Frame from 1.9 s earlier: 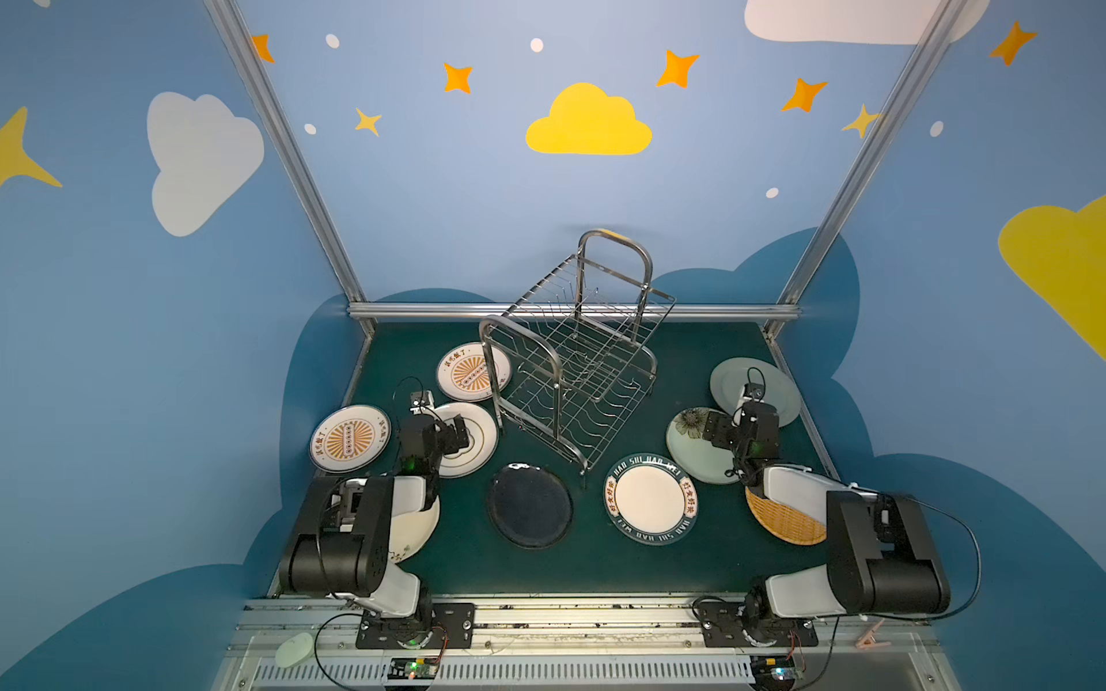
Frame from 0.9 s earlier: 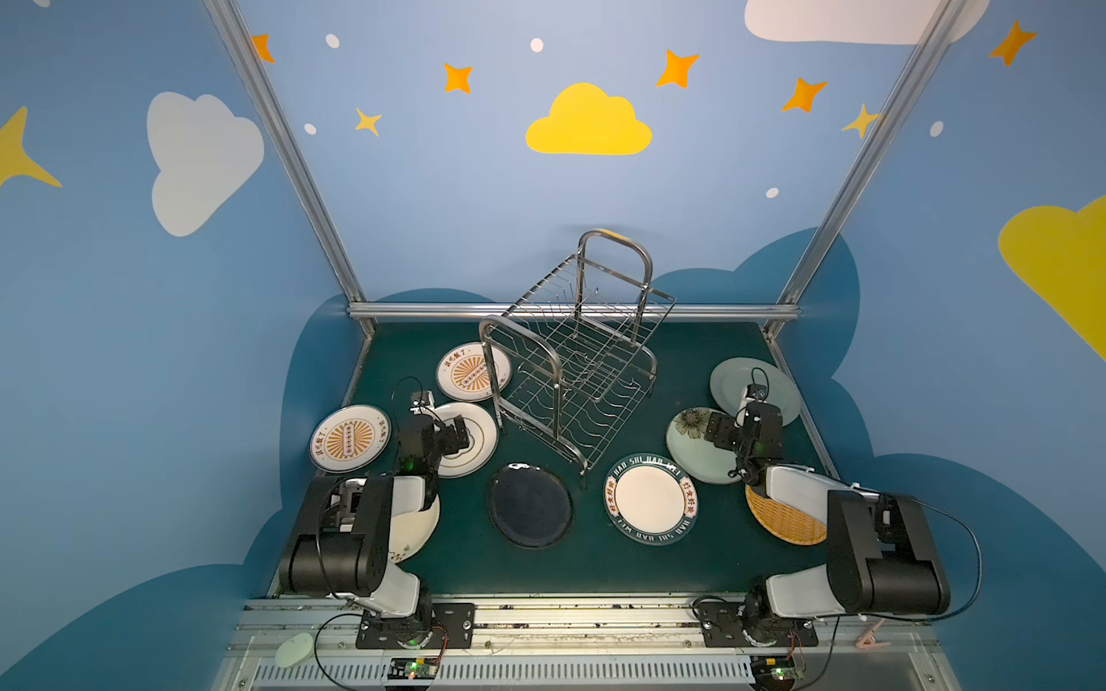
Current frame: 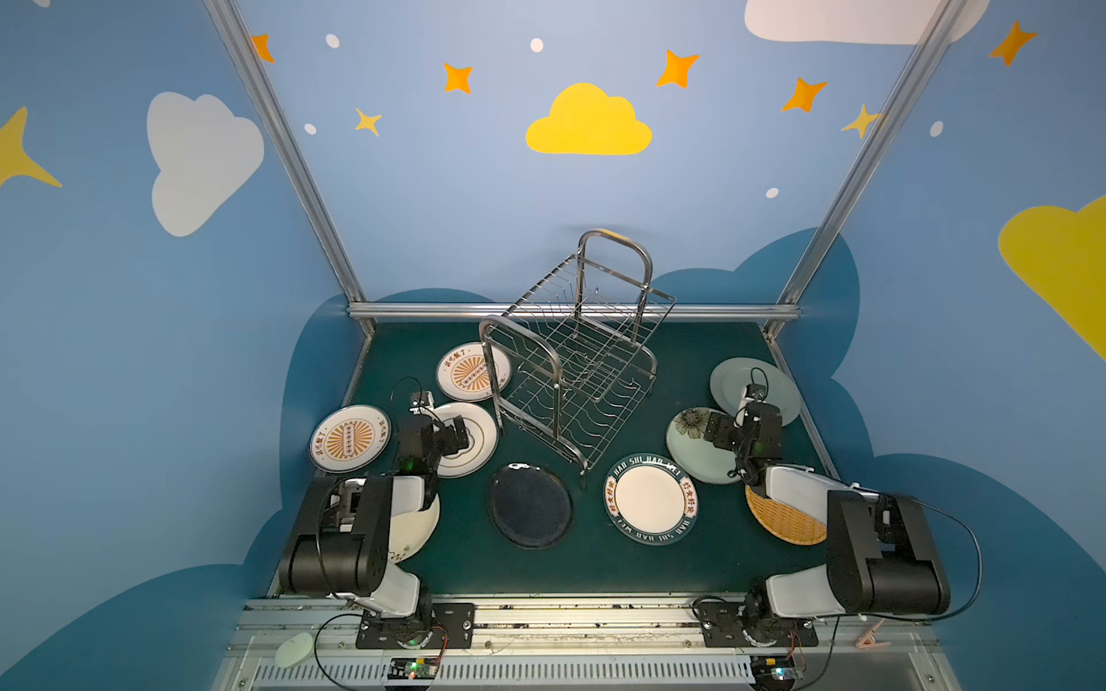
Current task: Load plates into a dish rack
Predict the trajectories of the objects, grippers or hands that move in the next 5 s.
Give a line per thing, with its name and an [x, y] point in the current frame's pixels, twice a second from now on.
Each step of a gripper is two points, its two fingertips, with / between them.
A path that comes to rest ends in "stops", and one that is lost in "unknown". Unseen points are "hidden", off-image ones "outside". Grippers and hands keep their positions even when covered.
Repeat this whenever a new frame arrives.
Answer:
left gripper: [460, 418]/[467, 442] [437, 392]/[442, 409] [472, 404]/[472, 424] [506, 412]/[501, 434] [510, 393]/[506, 414] [508, 381]/[504, 403] [514, 364]/[509, 388] [515, 351]/[513, 379] [501, 349]/[487, 381] [489, 371]/[474, 409] [486, 382]/[470, 422]
right gripper: [712, 416]/[707, 437] [707, 411]/[703, 432] [672, 393]/[673, 411] [638, 374]/[643, 390] [636, 365]/[639, 381] [644, 360]/[645, 377] [658, 362]/[655, 382] [683, 367]/[675, 389] [668, 368]/[669, 386] [654, 358]/[659, 376] [650, 354]/[655, 371]

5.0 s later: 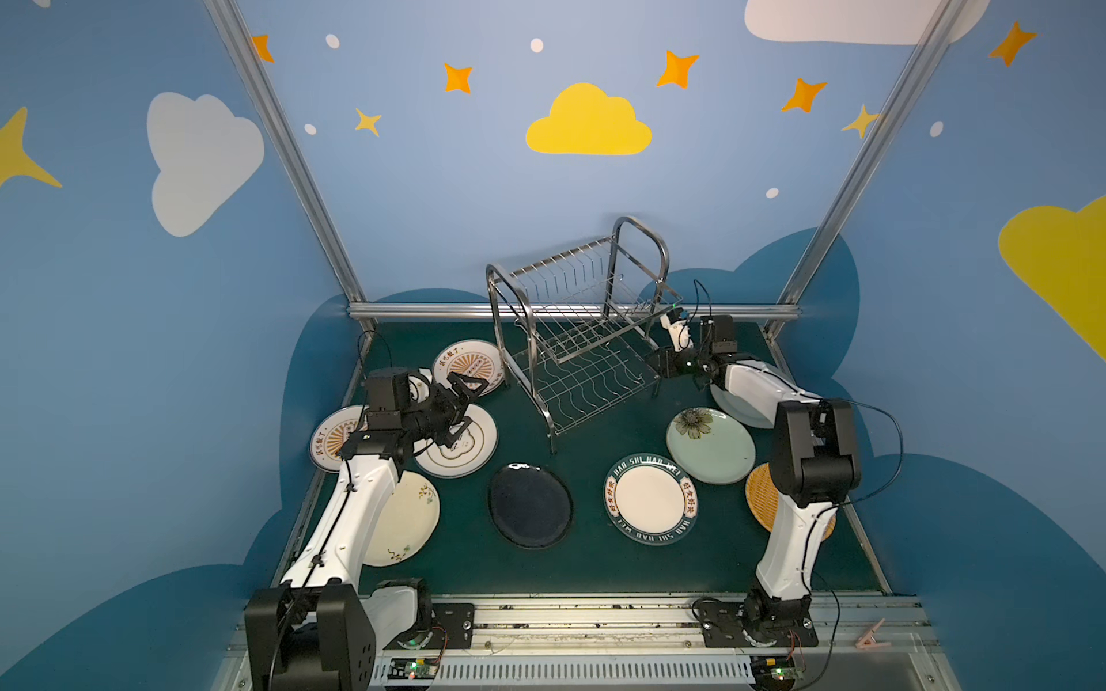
metal wire dish rack: [581, 333] [581, 328] [593, 326] [611, 325] stops
left gripper: [486, 382]/[470, 422] [489, 387]/[473, 425] [487, 389]/[472, 427] [487, 390]/[472, 428] [486, 392]/[472, 430] [474, 390]/[461, 424] [454, 384]/[444, 411] [442, 377]/[433, 399] [441, 368]/[433, 389] [443, 365]/[434, 385] [444, 370]/[438, 380]
right gripper: [650, 354]/[655, 371] [646, 354]/[653, 371] [655, 361]/[660, 378] [667, 372]/[672, 388] [671, 379]/[676, 394] [672, 381]/[676, 398] [676, 384]/[676, 403] [678, 391]/[677, 411] [680, 407]/[681, 425] [672, 417]/[678, 435] [664, 417]/[673, 435]

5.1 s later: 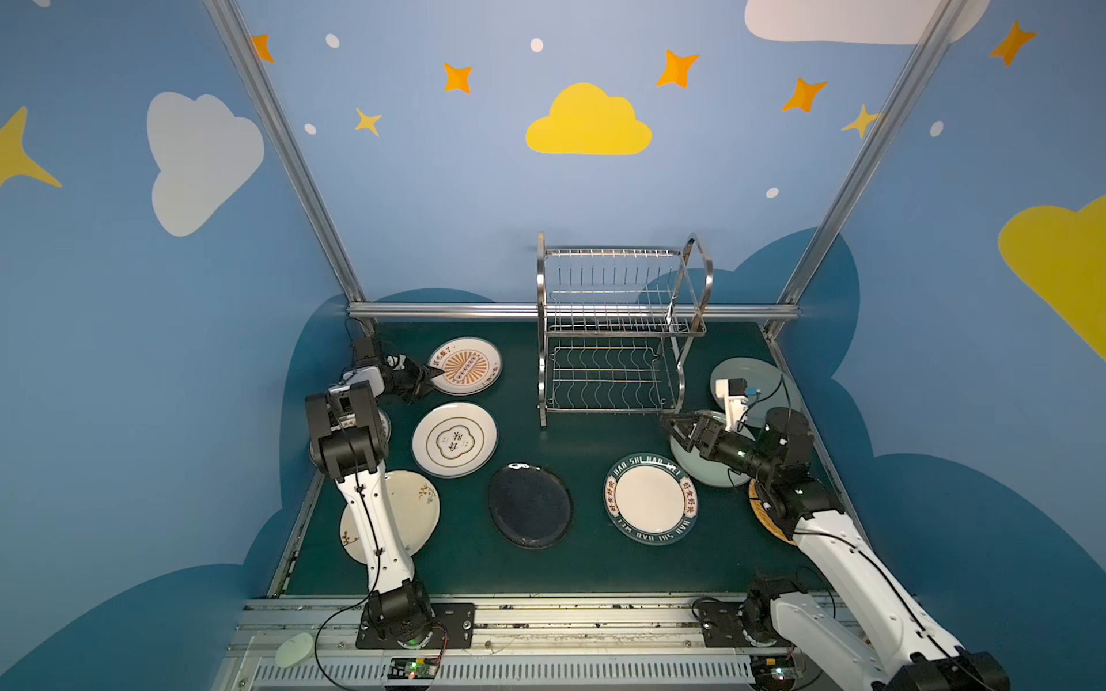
white plate with orange sunburst: [465, 366] [465, 358] [464, 360] [463, 362] [535, 406] [587, 420] [593, 422] [596, 427] [610, 422] [637, 358] [663, 294]
left gripper: [444, 371]/[439, 378] [442, 375]/[439, 380] [441, 383]/[437, 389] [439, 391]/[436, 397] [500, 420]/[497, 427] [547, 423]/[544, 428] [553, 423]/[550, 429] [555, 423]/[551, 431] [554, 411]/[548, 425] [539, 409]/[532, 423] [524, 407]/[517, 421]
right gripper: [664, 416]/[672, 435] [662, 416]/[670, 435] [661, 417]/[670, 435] [660, 418]/[669, 435] [644, 417]/[654, 436] [627, 416]/[637, 432] [631, 421]/[640, 434] [636, 428]/[643, 438] [649, 426]/[654, 435] [669, 371]/[674, 379] [688, 316]/[693, 324]

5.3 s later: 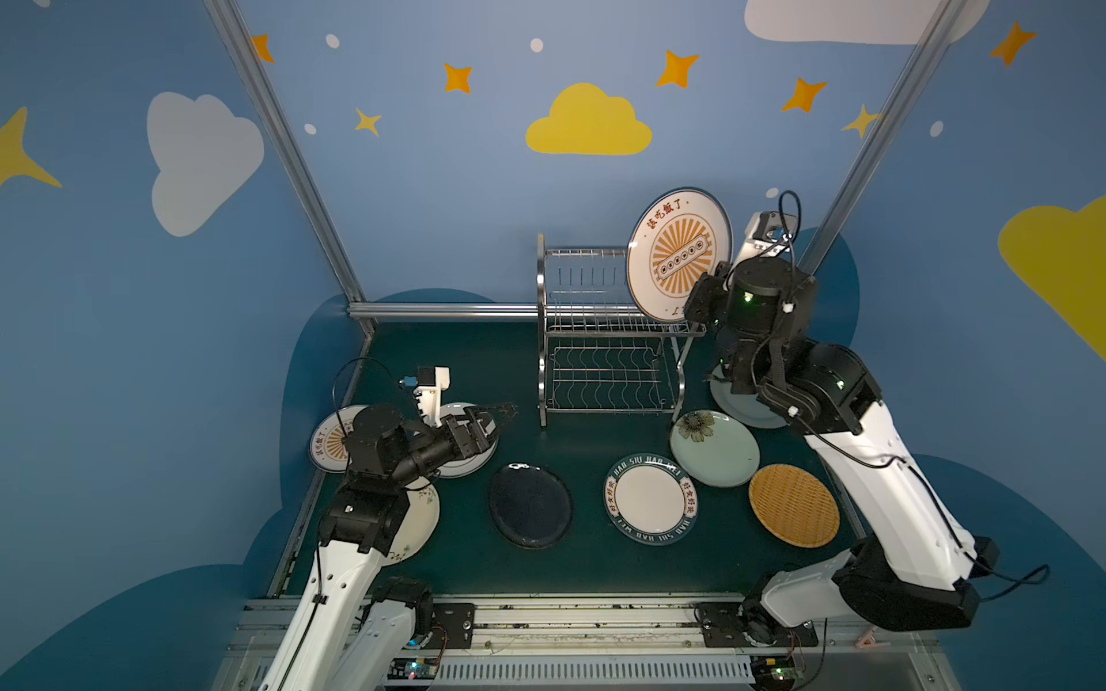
right gripper: [700, 283]/[705, 290] [695, 278]/[702, 283] [684, 285]/[691, 288] [686, 280]/[693, 283] [682, 281]/[689, 284] [681, 280]/[688, 284] [681, 284]/[688, 287] [679, 288]/[686, 291] stops

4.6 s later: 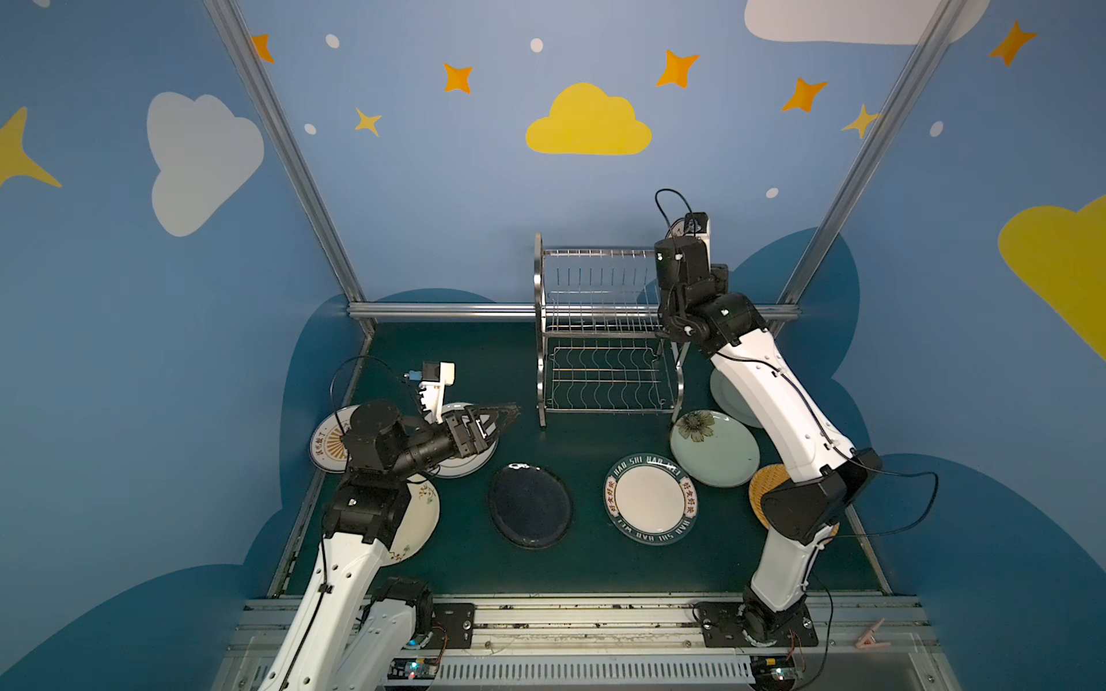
left gripper: [520, 408]/[513, 420] [518, 406]/[512, 420] [517, 404]/[510, 418] [517, 404]/[510, 418] [517, 404]/[510, 418] [517, 404]/[510, 418] [513, 419]/[506, 433] [506, 449]/[498, 466] [499, 480]/[490, 498] [503, 488]/[495, 504] [510, 492]/[503, 506]
right gripper: [677, 290]/[684, 294] [670, 287]/[679, 290] [669, 292]/[679, 295] [669, 292]/[685, 295] [671, 291]/[694, 294] [679, 295]/[702, 299] [672, 325]/[694, 334] [649, 385]/[668, 402] [627, 445]/[641, 470] [618, 455]/[633, 481] [611, 458]/[628, 483]

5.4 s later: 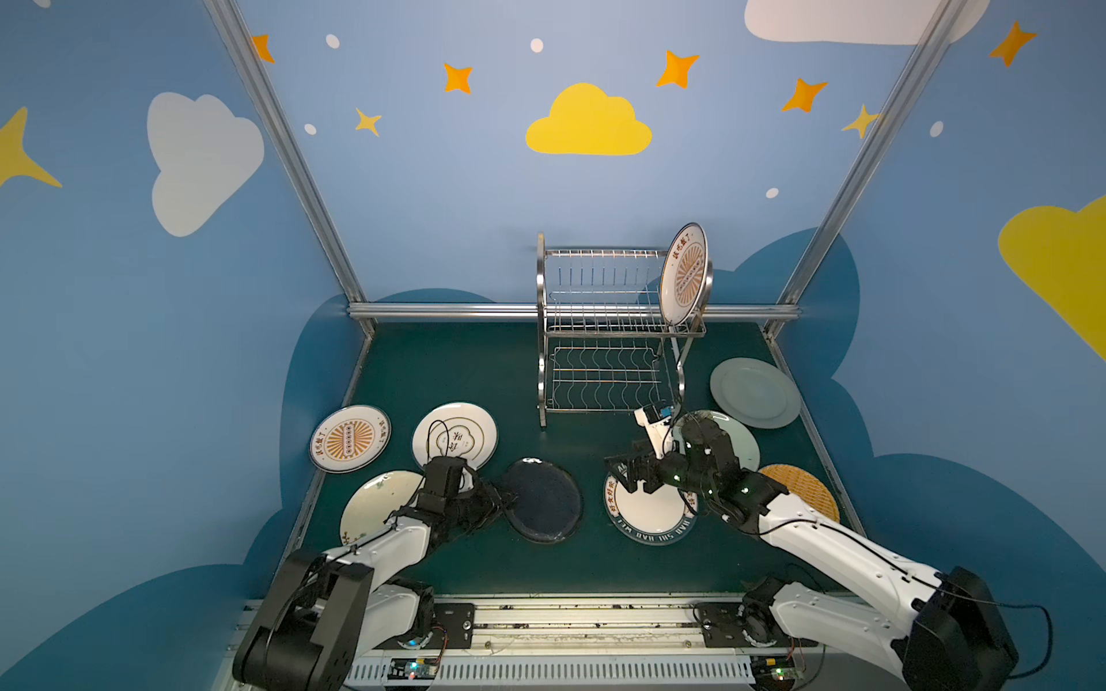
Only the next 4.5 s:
black plate: [541, 501] [551, 497] [561, 493] [562, 490] [558, 483] [552, 479] [543, 479] [539, 474] [544, 469] [547, 470]
right gripper: [607, 460]/[624, 485] [606, 460]/[624, 485] [605, 460]/[624, 485] [605, 460]/[624, 486] [604, 463]/[623, 488] [599, 464]/[617, 488] [590, 464]/[603, 485] [580, 461]/[592, 481] [580, 457]/[590, 473] [584, 458]/[589, 467]

